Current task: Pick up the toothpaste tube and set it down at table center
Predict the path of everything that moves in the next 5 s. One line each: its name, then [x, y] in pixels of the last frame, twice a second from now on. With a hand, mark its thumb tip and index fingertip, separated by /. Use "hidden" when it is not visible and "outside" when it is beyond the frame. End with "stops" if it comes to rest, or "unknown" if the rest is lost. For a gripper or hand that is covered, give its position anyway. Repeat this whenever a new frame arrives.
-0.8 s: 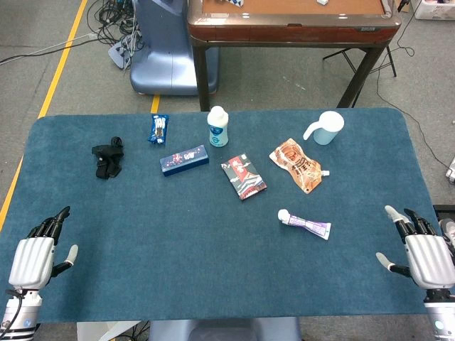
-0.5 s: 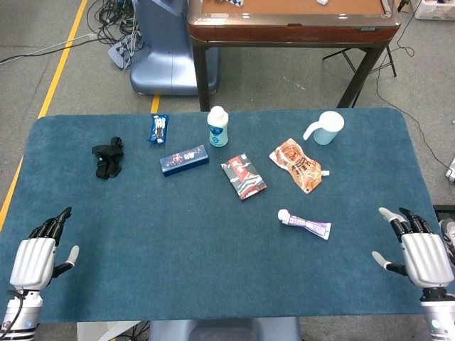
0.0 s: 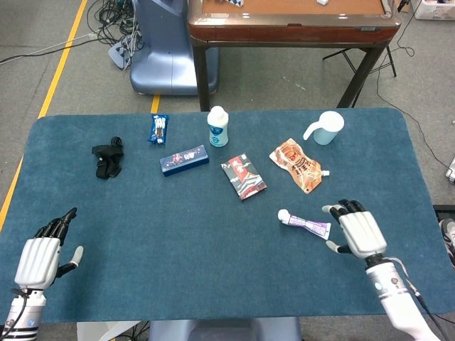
purple and white toothpaste tube: [306, 224] [306, 224] [306, 224] [306, 224] [301, 224] [277, 223] [253, 226] [237, 229] [235, 229] [233, 227] [231, 224]
left robot hand: [80, 247]/[75, 208] [80, 250]/[75, 211] [79, 251]/[74, 212] [77, 251]/[72, 212] [80, 249]/[79, 210] [115, 243]/[130, 207] [152, 245]/[177, 216] [181, 250]/[210, 225] [184, 251]/[212, 226] [182, 250]/[210, 224] [180, 249]/[207, 222]
right robot hand: [328, 242]/[323, 209] [310, 233]/[307, 208] [299, 231]/[298, 211] [297, 229]/[296, 213] [293, 227]/[290, 213] [274, 227]/[266, 213] [252, 229]/[242, 216] [237, 232]/[226, 219] [235, 233]/[224, 220] [233, 231]/[223, 218] [231, 227]/[222, 215]

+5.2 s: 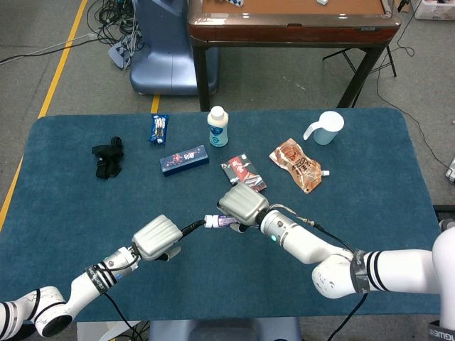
purple and white toothpaste tube: [231, 222] [235, 220] [235, 227] [217, 235] [191, 237] [179, 233] [171, 231] [170, 229] [177, 232] [220, 232] [230, 235]
left robot hand: [179, 248]/[205, 222] [175, 243]/[198, 213] [155, 221]/[160, 185] [137, 200]/[145, 166] [153, 199]/[160, 162] [164, 202]/[170, 161] [168, 203]/[176, 161] [169, 202]/[177, 161] [168, 202]/[175, 160] [156, 208]/[159, 166] [151, 214]/[146, 170]
right robot hand: [231, 226]/[223, 214] [232, 224]/[225, 210] [231, 230]/[227, 218] [213, 239]/[211, 224] [188, 242]/[188, 228] [176, 238]/[176, 224] [168, 235]/[168, 221] [166, 232]/[167, 219] [173, 234]/[173, 221] [216, 234]/[212, 222] [245, 230]/[235, 208]

